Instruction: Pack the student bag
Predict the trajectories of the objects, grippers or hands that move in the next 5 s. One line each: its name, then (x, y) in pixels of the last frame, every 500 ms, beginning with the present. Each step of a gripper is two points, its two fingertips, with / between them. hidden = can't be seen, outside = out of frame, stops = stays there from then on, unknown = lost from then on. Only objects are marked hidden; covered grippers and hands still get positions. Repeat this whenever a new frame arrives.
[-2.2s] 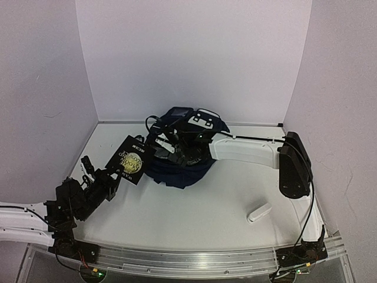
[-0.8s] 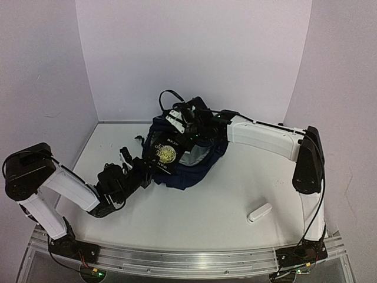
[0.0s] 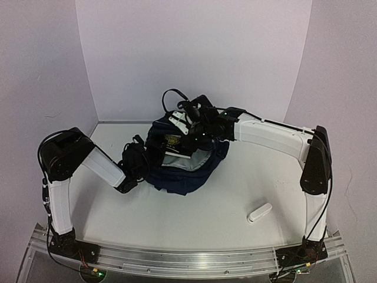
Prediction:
black book with gold moon cover: (173, 142) (176, 141) (174, 142) (175, 142) (181, 144) (190, 147) (191, 149) (191, 150) (191, 151) (191, 152) hidden
navy blue backpack: (186, 153) (186, 153) (187, 153) (189, 152) (192, 151) (196, 150) stops
left gripper: (166, 143)/(164, 151) (173, 138)/(170, 145) (169, 143)/(167, 150) (162, 144)/(161, 151) (157, 143)/(156, 150) (155, 141)/(154, 144) (158, 135)/(156, 142) (159, 143)/(157, 147) (167, 136)/(164, 141) (170, 142)/(168, 147) (168, 143)/(166, 147)
right gripper: (186, 143)/(190, 146) (187, 140)/(192, 144) (190, 135)/(194, 139) (196, 136)/(201, 139) (205, 139)/(210, 142) (214, 144)/(219, 148) (214, 147)/(219, 150) (213, 149)/(218, 152) (213, 149)/(218, 153) (213, 151)/(217, 154) (210, 154)/(215, 157)

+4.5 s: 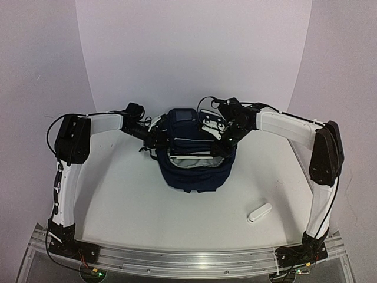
left gripper: (170, 141)/(168, 147) (168, 143)/(166, 147) (166, 144)/(164, 148) (165, 145)/(162, 149) (163, 147)/(160, 151) (167, 153)/(165, 156) (167, 153)/(165, 156) (168, 154)/(166, 158) (177, 160)/(174, 163) (185, 164)/(182, 168) (181, 162)/(179, 166)
right gripper: (213, 151)/(217, 154) (210, 154)/(215, 157) (208, 157)/(213, 159) (206, 158)/(211, 160) stops

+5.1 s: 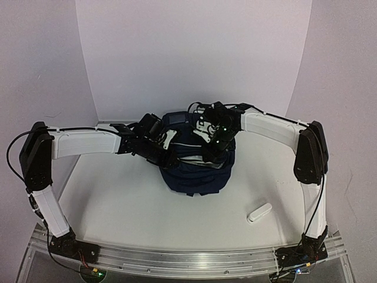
left gripper: (180, 162)/(178, 165) (191, 166)/(189, 170) (189, 159)/(187, 165) (183, 151)/(180, 158) (171, 147)/(169, 155) (171, 147)/(169, 155) (173, 153)/(170, 162) (178, 158)/(175, 165) (183, 163)/(180, 169) (188, 167)/(186, 172) (190, 164)/(188, 168)
right gripper: (204, 159)/(209, 161) (204, 160)/(209, 162) (201, 160)/(207, 163) (196, 160)/(202, 166) (180, 170)/(189, 176) (181, 170)/(188, 176) (185, 171)/(189, 175) (186, 171)/(190, 175) (187, 171)/(191, 174) (188, 170)/(193, 174) (195, 170)/(199, 173)

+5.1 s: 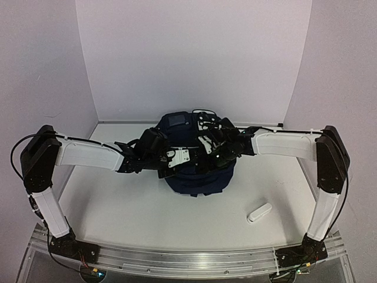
navy blue backpack: (196, 153) (191, 154) (187, 155) (187, 155) (186, 156) (185, 157) (183, 159) (182, 160) (183, 161) (185, 160) (187, 160)
left gripper: (191, 163)/(188, 167) (180, 159)/(177, 166) (172, 156)/(168, 164) (181, 161)/(177, 169) (190, 166)/(185, 173) (194, 170)/(189, 177) (188, 172)/(183, 179) (183, 174)/(178, 181) (180, 170)/(173, 180) (175, 169)/(167, 181) (168, 169)/(160, 182)
right gripper: (196, 170)/(200, 173) (203, 168)/(207, 171) (210, 166)/(213, 170) (209, 168)/(212, 171) (207, 169)/(211, 172) (208, 169)/(212, 172) (213, 162)/(217, 165) (218, 157)/(221, 160) (222, 163)/(225, 166) stops

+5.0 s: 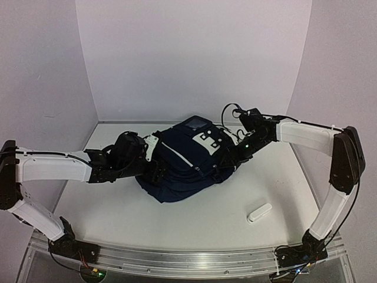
left gripper: (168, 169)/(160, 182) (208, 173)/(204, 186) (170, 166)/(166, 175) (150, 154)/(148, 162) (151, 149)/(148, 157) (179, 166)/(174, 178) (186, 170)/(175, 181) (190, 174)/(176, 186) (190, 177)/(176, 189) stops
right gripper: (219, 164)/(224, 168) (211, 159)/(216, 165) (197, 169)/(204, 174) (185, 173)/(193, 179) (190, 164)/(200, 169) (207, 157)/(215, 163) (204, 167)/(210, 171) (199, 173)/(204, 176) (194, 176)/(199, 179) stops

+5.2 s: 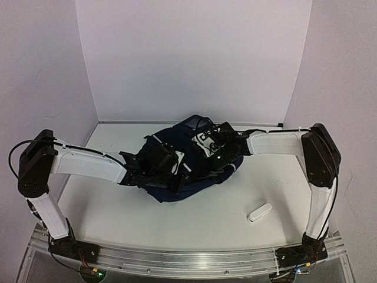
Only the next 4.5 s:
left gripper: (187, 177)/(177, 193) (180, 176)/(173, 190) (175, 172)/(168, 185) (171, 170)/(165, 180) (173, 170)/(167, 179) (174, 169)/(169, 177) (172, 167)/(167, 175) (170, 162)/(165, 170) (174, 158)/(168, 165) (176, 160)/(170, 169)
right gripper: (192, 176)/(197, 179) (199, 173)/(204, 176) (208, 167)/(213, 170) (212, 158)/(218, 164) (197, 158)/(208, 166) (187, 165)/(203, 173) (187, 166)/(206, 177) (196, 164)/(214, 174) (203, 159)/(220, 168) (190, 159)/(205, 168)

